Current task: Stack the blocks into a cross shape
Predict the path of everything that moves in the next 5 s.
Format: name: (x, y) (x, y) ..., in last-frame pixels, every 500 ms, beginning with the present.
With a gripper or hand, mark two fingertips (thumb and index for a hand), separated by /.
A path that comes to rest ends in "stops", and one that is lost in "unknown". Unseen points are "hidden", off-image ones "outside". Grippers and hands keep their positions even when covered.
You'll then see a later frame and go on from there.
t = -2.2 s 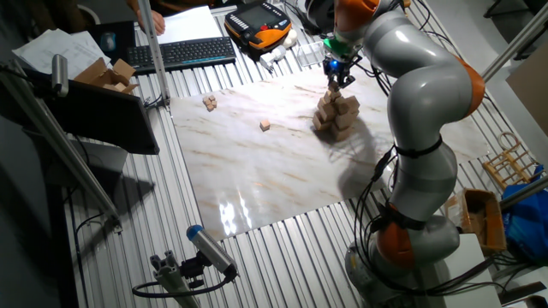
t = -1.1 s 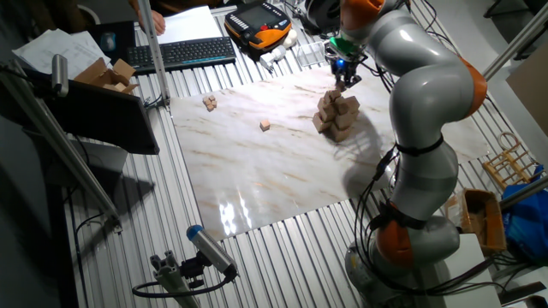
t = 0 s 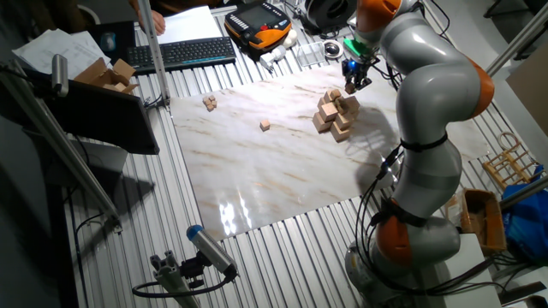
small wooden cube: (350, 88) (350, 92) (348, 95) (347, 96) (348, 95) (348, 95) (348, 96) (347, 98) stops
gripper: (346, 88)/(351, 93) (346, 93)/(351, 98) (345, 95)/(349, 100) (344, 96)/(348, 101) stops

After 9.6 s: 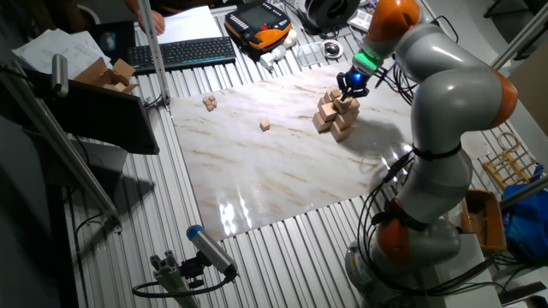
gripper: (341, 100)/(341, 100) (341, 100)/(341, 100) (328, 107)/(328, 107) (320, 111)/(320, 111) (321, 111)/(321, 111) (320, 111)/(320, 111) (306, 116)/(306, 116) (291, 119)/(291, 119) (285, 121)/(285, 121) (285, 121)/(285, 121) (280, 121)/(280, 121)

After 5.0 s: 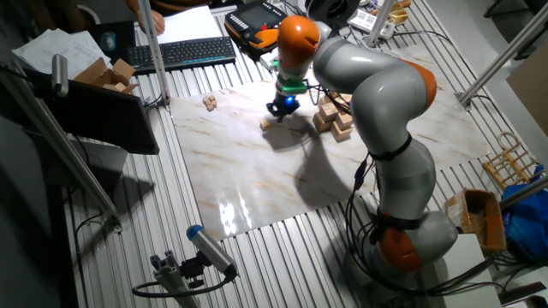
small wooden cube: (265, 125) (265, 125) (265, 125) (265, 125) (265, 125) (265, 124) (268, 120) (276, 115) (284, 112) stops
gripper: (279, 121)/(280, 121) (265, 122)/(274, 120) (260, 121)/(271, 118) (259, 124)/(270, 120) (259, 126)/(270, 122) (262, 126)/(268, 123) (262, 124)/(269, 122) (272, 117)/(279, 117) (280, 114)/(288, 115) stops

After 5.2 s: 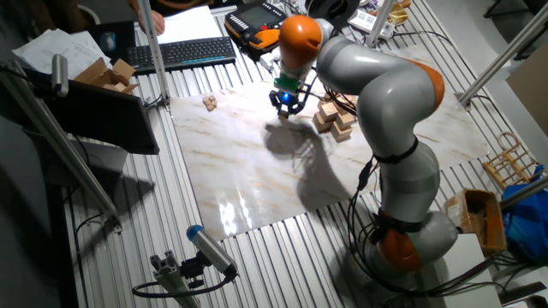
small wooden cube: (283, 114) (283, 115) (296, 111) (309, 106) (318, 103) (324, 101) (330, 100) stops
gripper: (280, 114)/(286, 117) (280, 113)/(286, 117) (293, 109)/(299, 114) (307, 102)/(311, 107) (320, 99)/(323, 105) (325, 98)/(329, 104) (327, 100)/(331, 105) stops

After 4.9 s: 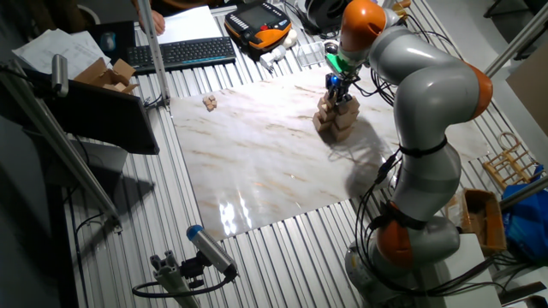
human hand: (163, 28)/(160, 34) (163, 28)/(160, 34) (163, 28)/(160, 34) (163, 28)/(160, 34) (163, 28)/(160, 34) (163, 28)/(160, 34) (163, 28)/(160, 34) (163, 28)/(160, 34) (180, 28)/(178, 36) (212, 33)/(215, 42) (213, 36)/(218, 44)
gripper: (329, 101)/(333, 106) (329, 101)/(333, 107) (327, 98)/(333, 107) (321, 95)/(328, 104) (311, 98)/(315, 103) (301, 109)/(301, 109) (295, 111)/(295, 111) stops

